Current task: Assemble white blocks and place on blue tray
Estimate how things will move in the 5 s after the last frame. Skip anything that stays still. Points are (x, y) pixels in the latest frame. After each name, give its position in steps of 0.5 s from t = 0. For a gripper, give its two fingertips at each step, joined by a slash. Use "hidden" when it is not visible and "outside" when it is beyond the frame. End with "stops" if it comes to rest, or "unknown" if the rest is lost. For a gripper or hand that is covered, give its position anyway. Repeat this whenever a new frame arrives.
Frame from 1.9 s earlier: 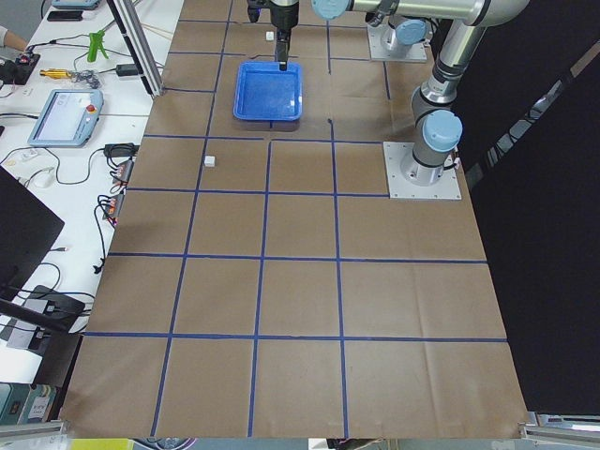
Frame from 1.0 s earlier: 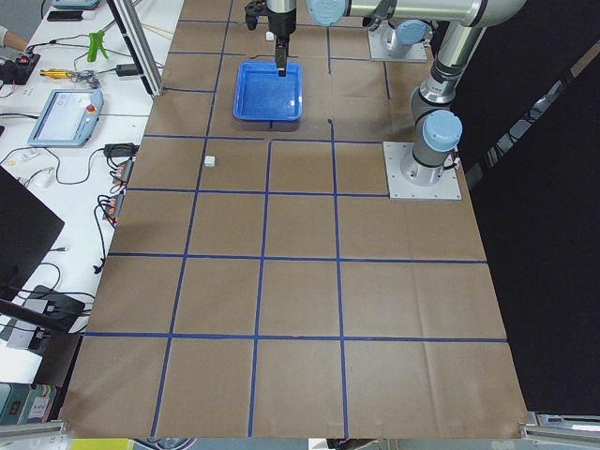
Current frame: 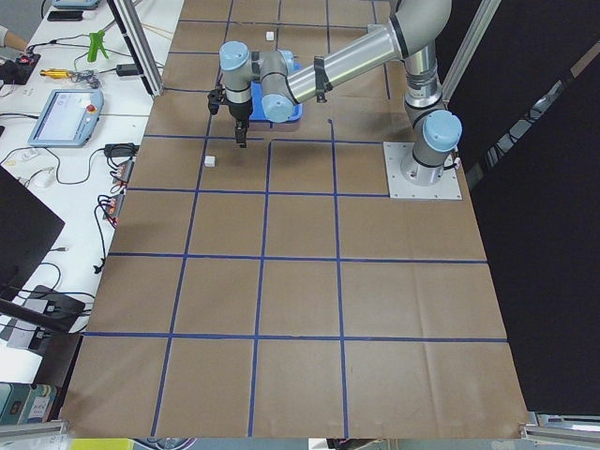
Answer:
white block: (209, 161) (209, 161) (209, 161) (209, 161) (215, 149) (220, 136) (228, 123) (244, 109) (260, 94) (269, 89) (271, 92)
robot's left gripper: (244, 146)/(247, 127) (236, 167)/(238, 149) (217, 170)/(221, 152) (209, 166)/(215, 150) (211, 163)/(213, 156) (210, 156)/(214, 150) (227, 124)/(233, 119) (247, 94)/(255, 93) (261, 87)/(270, 87) (268, 93)/(276, 92) (270, 96)/(278, 96)
robot's right gripper: outside outside outside (269, 2)/(249, 2) (275, 23)/(256, 22) (280, 32)/(262, 32) (282, 35)/(264, 35) (282, 36)/(265, 36) (277, 37)/(267, 37) (273, 34)/(266, 34) (272, 22)/(264, 21)

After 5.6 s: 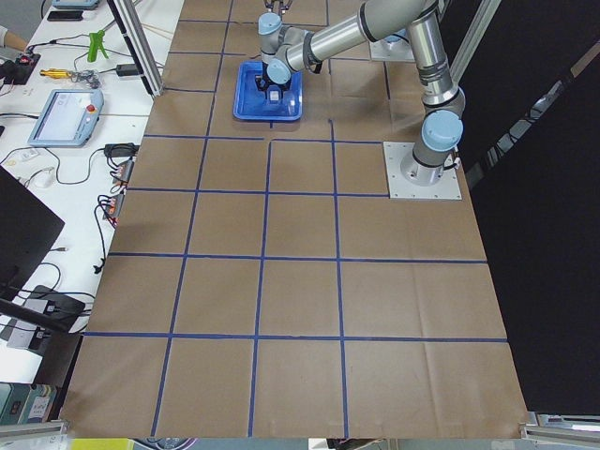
robot's left gripper: (268, 97)/(282, 97) (264, 81)/(285, 80) (266, 53)/(291, 50) (279, 40)/(305, 35) (274, 53)/(295, 41) (283, 61)/(289, 44) (290, 62)/(289, 44) (290, 62)/(289, 43) (293, 63)/(292, 45) (297, 64)/(296, 46) (291, 54)/(290, 35)
robot's right gripper: (282, 23)/(274, 22) (281, 28)/(273, 27) (279, 39)/(271, 38) (277, 63)/(269, 62) (276, 81)/(268, 80) (277, 84)/(269, 83) (279, 88)/(271, 87) stops

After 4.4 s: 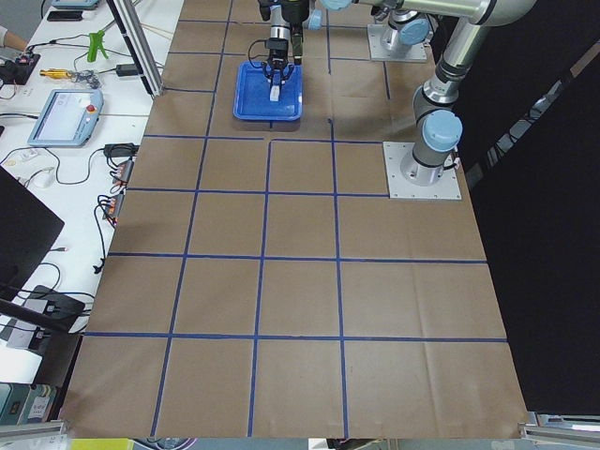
robot's left gripper: (298, 65)/(297, 47) (292, 56)/(290, 37) (288, 51)/(287, 33) (283, 55)/(283, 36) (281, 57)/(283, 39) (282, 58)/(284, 40) stops
robot's right gripper: (281, 91)/(273, 90) (281, 91)/(274, 91) (280, 91)/(273, 90) (280, 91)/(272, 90) (281, 91)/(272, 90) (283, 89)/(267, 87) (275, 73)/(256, 69) (275, 52)/(262, 47) (277, 29)/(270, 20) (282, 0)/outside outside

